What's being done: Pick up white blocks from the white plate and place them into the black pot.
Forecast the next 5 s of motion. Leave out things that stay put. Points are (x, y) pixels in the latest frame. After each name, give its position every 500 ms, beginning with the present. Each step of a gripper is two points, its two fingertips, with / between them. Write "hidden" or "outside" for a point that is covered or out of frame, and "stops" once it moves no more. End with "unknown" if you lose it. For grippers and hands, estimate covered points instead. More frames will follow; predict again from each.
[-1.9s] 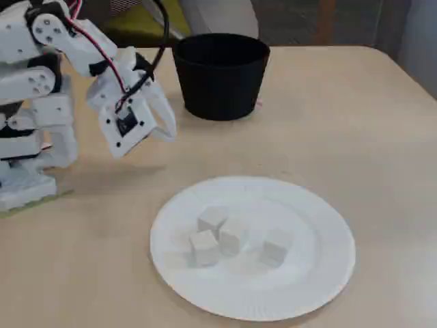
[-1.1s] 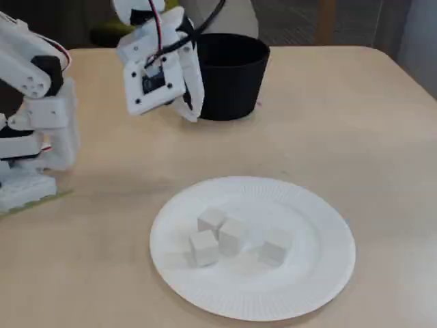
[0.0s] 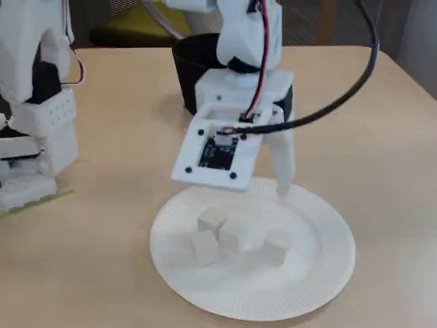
white block: (277, 247) (277, 247) (282, 246) (302, 219) hidden hidden hidden (231, 45) hidden hidden hidden
gripper: (241, 191)/(279, 196) (255, 221)/(298, 234) (254, 237)/(296, 253) (270, 250)/(286, 257) (349, 18)/(365, 7) (214, 1)/outside (225, 24)/(234, 18) (225, 51)/(235, 44) (225, 49)/(247, 34) (217, 86)/(217, 86) (164, 154)/(164, 154)

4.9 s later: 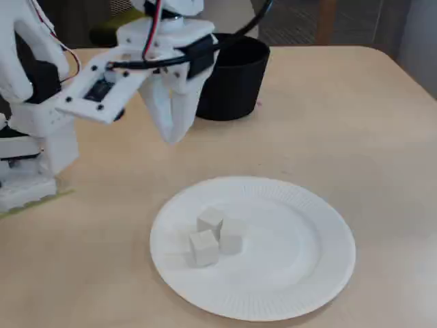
white block: (204, 248) (204, 248) (204, 248) (204, 248) (246, 242) hidden hidden hidden (226, 12) (210, 34) hidden
gripper: (172, 143)/(172, 143) (154, 190)/(164, 206) (172, 213)/(198, 253) (193, 235)/(212, 260) (214, 256)/(224, 266) (360, 114)/(374, 104) outside (241, 13)/outside (219, 15)/(224, 5) (206, 45)/(212, 37) (216, 55)/(224, 46)

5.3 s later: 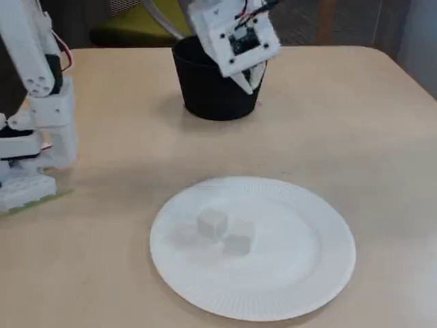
white block: (239, 238) (239, 238) (239, 238) (239, 238) (239, 238) (239, 238) (239, 238) (238, 239) (238, 240) (236, 225) (229, 142)
gripper: (253, 90)/(253, 90) (240, 157)/(240, 157) (210, 197)/(210, 197) (215, 204)/(215, 204) (215, 211)/(251, 208) (201, 227)/(243, 221) (197, 230)/(262, 219) (191, 240)/(245, 230) (208, 241)/(226, 237) (223, 241)/(240, 239) (324, 100)/(342, 94)

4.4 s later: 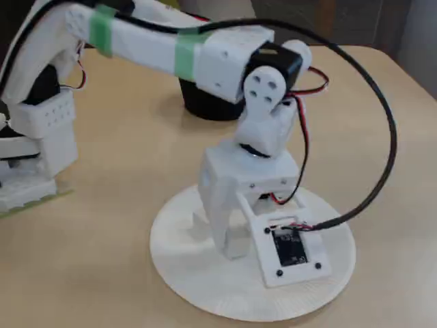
white block: (238, 241) (230, 158) (223, 75) (217, 9) hidden hidden hidden hidden hidden hidden hidden
white block: (208, 221) (208, 221) (208, 221) (208, 221) (208, 221) (208, 221) (208, 221) (208, 221) (208, 221) (211, 221) (320, 156)
gripper: (215, 242)/(232, 240) (319, 140)/(338, 137) outside (214, 20)/(225, 15) (223, 30)/(236, 24) (233, 81)/(233, 81) (176, 182)/(205, 192) (166, 188)/(217, 217) (172, 197)/(215, 228) (200, 222)/(219, 234) (309, 179)/(324, 176)

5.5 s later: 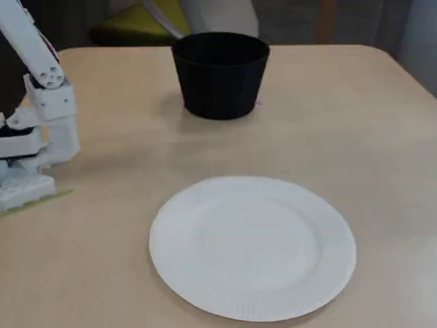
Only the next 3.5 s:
gripper: outside (243, 22)/(248, 10) (234, 8)/outside outside (194, 73)/(194, 73) (182, 138)/(182, 138) (183, 150)/(185, 148) (184, 150)/(188, 146)

